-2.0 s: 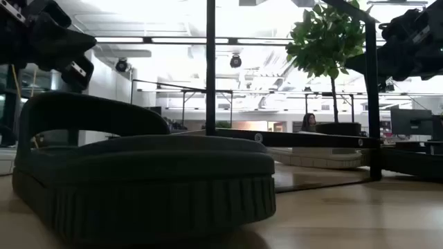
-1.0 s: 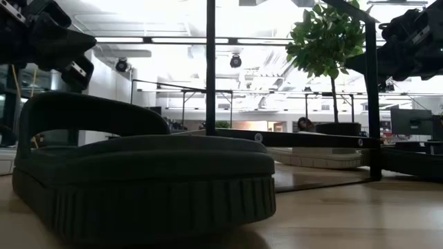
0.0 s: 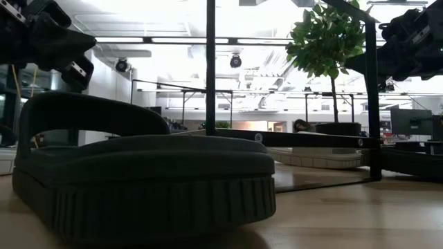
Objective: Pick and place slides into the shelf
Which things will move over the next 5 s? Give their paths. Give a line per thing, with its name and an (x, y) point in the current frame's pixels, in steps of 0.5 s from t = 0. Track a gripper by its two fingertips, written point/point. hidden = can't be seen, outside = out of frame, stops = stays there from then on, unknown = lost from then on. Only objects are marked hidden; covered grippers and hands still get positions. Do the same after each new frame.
robot's left gripper: (92, 29)/(92, 29) (92, 29)/(92, 29) (92, 29)/(92, 29) (92, 29)/(92, 29) (94, 30)/(94, 30) (98, 31)/(98, 31) stops
robot's right gripper: (344, 66)/(344, 66) (344, 66)/(344, 66) (344, 66)/(344, 66) (344, 66)/(344, 66) (341, 66)/(341, 66) (338, 67)/(338, 67) (342, 36)/(342, 36) (344, 25)/(344, 25) (336, 56)/(336, 56) (355, 77)/(355, 77) (366, 96)/(366, 96)

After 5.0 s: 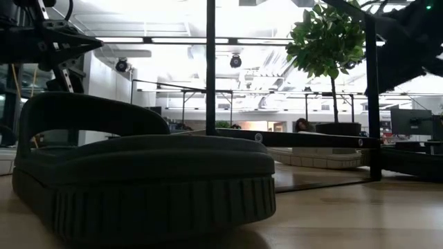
white slide sandal: (316, 155) (316, 155) (316, 155) (316, 155) (316, 155) (315, 154) (314, 152) (313, 148) (309, 130) (300, 107) (293, 93)
robot's left gripper: (101, 32)/(101, 32) (100, 32)/(100, 32) (97, 31)/(97, 31) (97, 31)/(97, 31) (96, 30)/(96, 30) (92, 29)/(92, 29) stops
robot's right gripper: (366, 96)/(366, 96) (357, 100)/(357, 100) (348, 103)/(358, 113) (350, 115)/(361, 126) (337, 132)/(348, 143) (324, 131)/(332, 143) (323, 133)/(329, 141) (323, 133)/(323, 133) (315, 111)/(315, 111) (313, 80)/(313, 81) (307, 70)/(307, 70)

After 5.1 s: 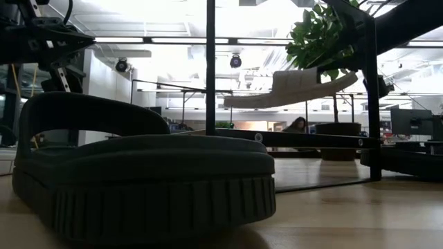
white slide sandal: (292, 91) (276, 82) (269, 75) (268, 67) (265, 63) (257, 62) (247, 60) (233, 66) (212, 85) (199, 103) (190, 101)
robot's right gripper: (306, 71)/(306, 71) (289, 64)/(289, 64) (290, 60)/(290, 60) (292, 51)/(292, 51) (290, 48)/(290, 48) (285, 44)/(285, 44) (266, 40)/(266, 40) (258, 47)/(258, 47) (234, 67)/(234, 67) (221, 84)/(221, 84) (211, 83)/(211, 83)

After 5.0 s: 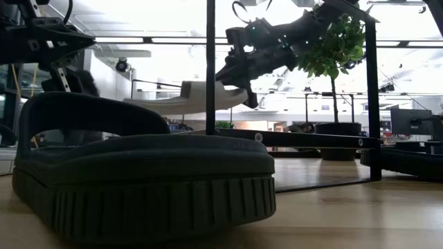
white slide sandal: (189, 100) (192, 108) (192, 112) (192, 118) (192, 121) (192, 123) (192, 125) (191, 128) stops
robot's right gripper: (211, 83)/(211, 83) (214, 90)/(214, 90) (213, 94)/(213, 94) (213, 96)/(213, 96) (210, 100)/(210, 100) (209, 101)/(210, 103) (208, 102)/(211, 109) (212, 111)/(216, 118) (214, 115)/(219, 121) (207, 93)/(210, 101) (201, 54)/(201, 65)

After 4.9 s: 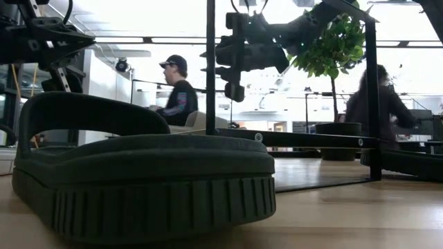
white slide sandal: (6, 160) (6, 160) (6, 160) (6, 160) (6, 160) (6, 160) (6, 160) (6, 160) (6, 158) (6, 155) (14, 148)
robot's left gripper: (92, 29)/(92, 29) (85, 23)/(85, 23) (22, 34)/(22, 34) outside outside outside outside outside outside outside outside
robot's right gripper: (201, 57)/(202, 68) (214, 23)/(214, 36) (247, 18)/(248, 30) (250, 14)/(251, 27) stops

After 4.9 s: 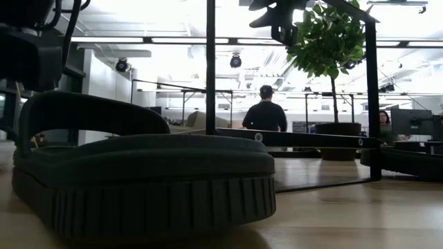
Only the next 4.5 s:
white slide sandal: (6, 152) (46, 129) (85, 106) (125, 83) (144, 84) (157, 86) (159, 88) (160, 90) stops
robot's left gripper: outside outside (38, 17)/(38, 16) (136, 49)/(137, 49) (165, 50)/(165, 50) (167, 55)/(167, 54) (167, 58)/(167, 58) (168, 59)/(168, 58) stops
robot's right gripper: (252, 13)/(253, 26) (252, 13)/(253, 26) (252, 14)/(253, 26) (251, 16)/(252, 28) (252, 49)/(257, 57) (236, 59)/(241, 70) (237, 55)/(243, 76) (237, 62)/(244, 82) (229, 68)/(236, 88) (211, 70)/(220, 91)

